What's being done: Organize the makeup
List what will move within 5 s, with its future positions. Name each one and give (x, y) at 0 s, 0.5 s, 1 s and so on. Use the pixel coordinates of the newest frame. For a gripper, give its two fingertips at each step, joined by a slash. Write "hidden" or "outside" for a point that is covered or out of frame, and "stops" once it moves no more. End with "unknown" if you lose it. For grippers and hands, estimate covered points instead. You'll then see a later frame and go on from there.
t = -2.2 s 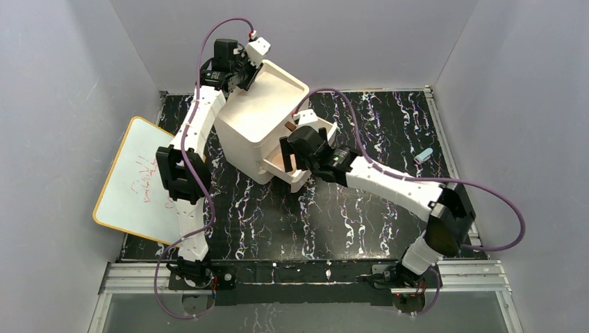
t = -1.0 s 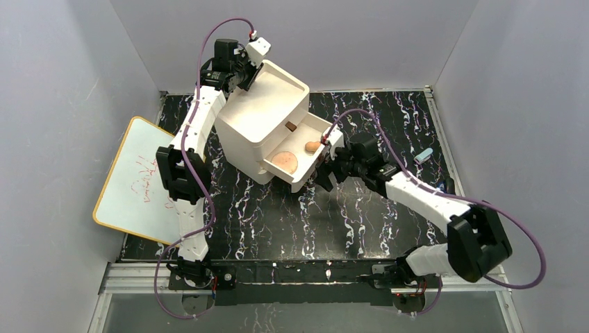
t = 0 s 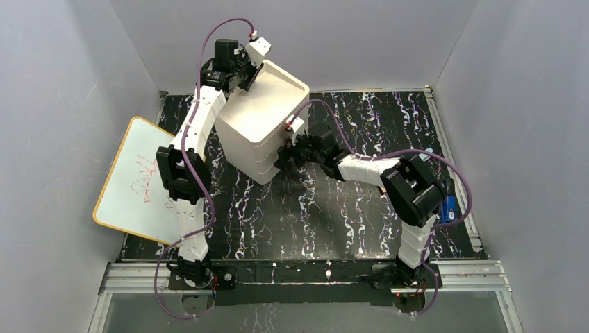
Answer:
white bottom drawer: (279, 155) (279, 155) (279, 155) (279, 155) (279, 155) (287, 157) (298, 160) (306, 163) stops
right gripper: (289, 175)/(278, 163) (288, 180)/(279, 169) (290, 180)/(282, 169) (293, 170)/(288, 163) (294, 166)/(291, 160) (305, 169)/(302, 164) (320, 174)/(317, 170) (330, 176)/(327, 170) (334, 167)/(328, 154) (356, 162)/(356, 154) (369, 165)/(377, 164)

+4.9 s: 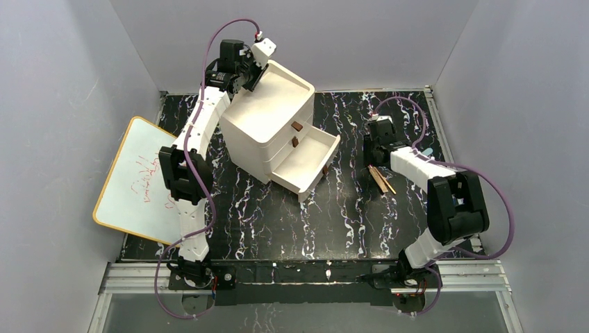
beige makeup tube: (377, 179) (375, 180) (365, 173) (347, 155) (325, 140) (302, 150) (304, 160) (306, 168) stops
right gripper: (369, 165)/(377, 164) (369, 170)/(377, 169) (362, 165)/(368, 166) (346, 146)/(350, 149) (325, 132)/(330, 136) (304, 142)/(308, 147) (305, 154)/(311, 158) (307, 156)/(316, 163) (309, 129)/(319, 136) (348, 148)/(360, 147) (366, 173)/(378, 171)

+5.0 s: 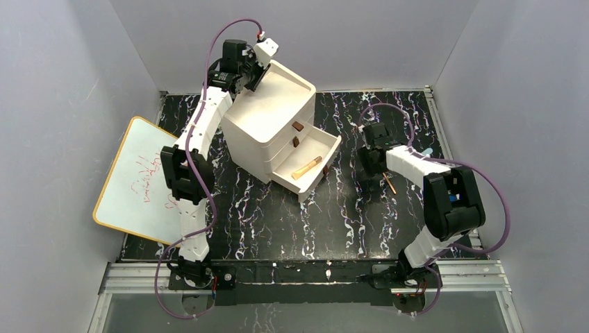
thin gold makeup pencil: (385, 176) (385, 176) (385, 176) (385, 176) (379, 177) (372, 175) (343, 164) (314, 154) (311, 160) (312, 168) (315, 172)
right gripper: (367, 175)/(379, 173) (380, 168)/(389, 167) (377, 168)/(385, 167) (377, 164)/(382, 163) (375, 163)/(380, 163) (371, 160)/(375, 161) (346, 151)/(351, 153) (322, 142)/(326, 145) (316, 151)/(321, 155) (311, 151)/(318, 155) (312, 143)/(316, 140)

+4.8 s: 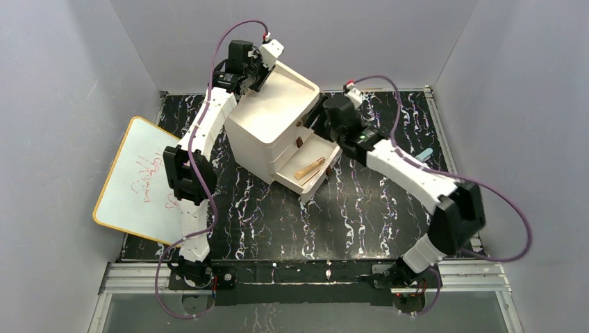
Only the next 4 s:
white bottom drawer: (309, 164) (309, 164) (309, 164) (298, 161) (289, 158) (285, 155) stops
beige makeup tube: (309, 168) (309, 168) (309, 168) (300, 163) (293, 159) hidden hidden hidden hidden
thin gold makeup pencil: (315, 172) (315, 172) (315, 172) (303, 166) (294, 162) hidden hidden hidden hidden
left gripper: (257, 91)/(252, 87) (257, 91)/(252, 87) (257, 91)/(252, 87) (257, 91)/(252, 87) (257, 91)/(252, 87) (256, 92)/(248, 87) (252, 95)/(237, 87) (239, 76)/(217, 70) (231, 61)/(204, 57)
right gripper: (305, 127)/(316, 132) (327, 176)/(318, 158) (337, 194)/(327, 177) (317, 183)/(309, 169) (300, 176)/(293, 165) (295, 179)/(285, 168) (301, 173)/(290, 160) (329, 132)/(338, 127) (349, 104)/(372, 107)

